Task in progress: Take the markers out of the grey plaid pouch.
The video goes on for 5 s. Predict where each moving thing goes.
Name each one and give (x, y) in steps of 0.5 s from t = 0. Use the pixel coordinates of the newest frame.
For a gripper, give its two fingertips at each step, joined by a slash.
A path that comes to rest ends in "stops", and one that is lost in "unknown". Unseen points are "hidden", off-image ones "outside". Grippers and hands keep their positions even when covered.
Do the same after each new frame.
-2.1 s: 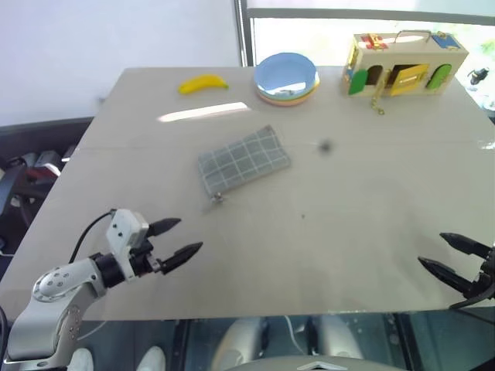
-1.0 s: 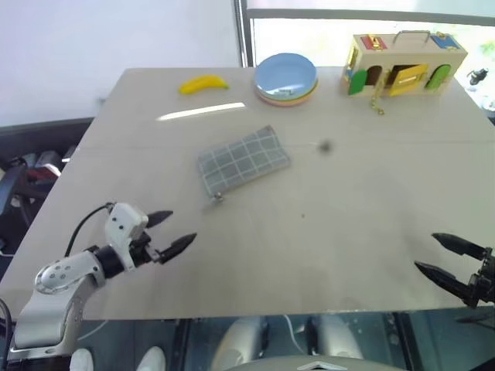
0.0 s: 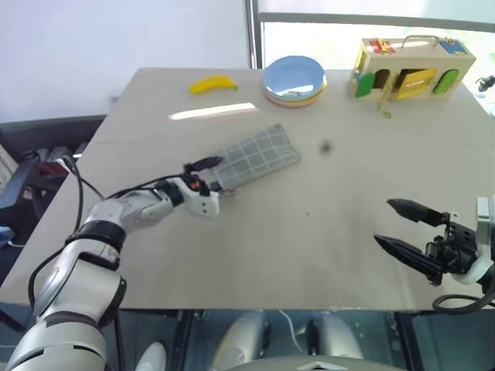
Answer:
grey plaid pouch: (254, 158) (299, 151) (345, 144) (350, 149) (351, 155) (347, 159) (338, 161) (344, 168) (346, 171) (346, 173) (347, 180)
left gripper: (224, 158)/(226, 184) (265, 153)/(265, 164) (300, 143)/(301, 149) (303, 152)/(305, 157) (305, 152)/(306, 159) (304, 149)/(304, 156) (299, 149)/(300, 155) (305, 159)/(307, 164) (305, 159)/(308, 164) (306, 160)/(309, 165) (314, 179)/(317, 184)
right gripper: (387, 200)/(374, 235) (373, 175)/(350, 208) (354, 150)/(325, 180) (333, 156)/(313, 175) (347, 162)/(341, 168) (407, 164)/(405, 167) (392, 158)/(380, 165) (355, 159)/(352, 163) (358, 169)/(356, 173) (340, 166)/(339, 170) (358, 175)/(350, 202)

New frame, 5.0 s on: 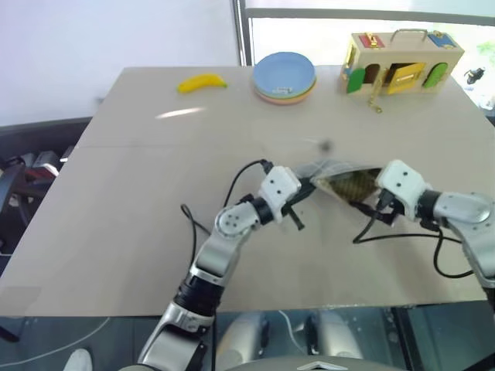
grey plaid pouch: (347, 180) (355, 191) (363, 201) (370, 210) (370, 208) (370, 205) (370, 204) (373, 205) (358, 191) (361, 194) (362, 195)
green highlighter: hidden (357, 189) (362, 199) (368, 209) (368, 209) (369, 210) (375, 199) (405, 141) (441, 214) stops
left gripper: (314, 179)/(317, 184) (321, 188)/(324, 194) (328, 198)/(330, 203) (335, 208)/(336, 212) (334, 207)/(335, 211) (332, 206)/(334, 210) (331, 205)/(333, 209) (331, 205)/(333, 208) (319, 199)/(322, 202) (322, 201)/(324, 204) (324, 202)/(327, 205)
right gripper: (358, 175)/(350, 202) (358, 182)/(351, 207) (353, 190)/(347, 209) (348, 199)/(343, 211) (352, 202)/(349, 211) (359, 202)/(357, 213) (372, 191)/(370, 204) (409, 136)/(401, 151) (446, 209)/(439, 224) (412, 200)/(404, 214) (366, 192)/(364, 200)

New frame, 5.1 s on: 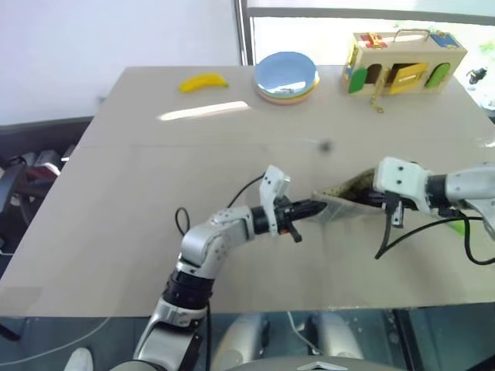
grey plaid pouch: (362, 195) (358, 197) (358, 199) (363, 198) (370, 196) (375, 194) (376, 199) (373, 208) (371, 209) (370, 207) (378, 207)
left gripper: (325, 202)/(327, 205) (324, 202)/(326, 205) (324, 202)/(326, 205) (329, 200)/(331, 204) (334, 197)/(336, 201) (339, 197)/(341, 201) (338, 205)/(341, 208) (336, 208)/(338, 212) (336, 211)/(338, 215) (336, 211)/(338, 215) (345, 217)/(347, 221)
right gripper: (357, 190)/(356, 197) (340, 198)/(342, 210) (337, 199)/(340, 213) (345, 197)/(346, 209) (354, 195)/(354, 203) (361, 193)/(358, 199) (355, 197)/(351, 204) (351, 200)/(347, 210) (352, 201)/(347, 213) (353, 199)/(348, 212) (373, 211)/(370, 220)

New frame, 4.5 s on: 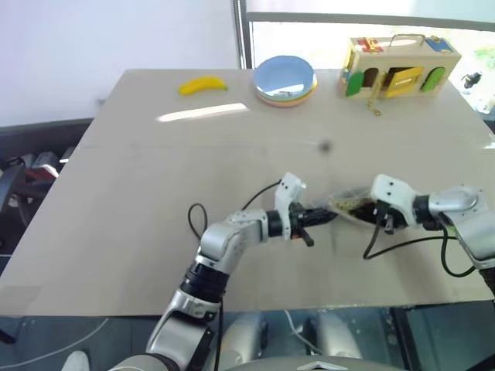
grey plaid pouch: (370, 207) (378, 207) (378, 204) (371, 188) (364, 177) (357, 167) (350, 158) (338, 149) (315, 140) (292, 148) (280, 156)
black marker with red cap: hidden hidden hidden hidden hidden (360, 175) (361, 174) (377, 186) (399, 207) (411, 216) (410, 217)
left gripper: (336, 211)/(338, 215) (345, 217)/(347, 221) (345, 214)/(347, 218) (337, 192)/(340, 196) (334, 182)/(337, 186) (330, 172)/(334, 176) (323, 164)/(327, 168) (307, 152)/(311, 156) (280, 148)/(283, 152) (246, 163)/(255, 172) (212, 208)/(230, 227)
right gripper: (353, 199)/(348, 212) (373, 211)/(370, 220) (377, 212)/(373, 219) (361, 191)/(357, 198) (356, 182)/(353, 188) (351, 172)/(348, 179) (356, 172)/(353, 179) (379, 185)/(375, 194) (409, 203)/(399, 218) (430, 220)/(409, 243) (442, 250)/(418, 274)

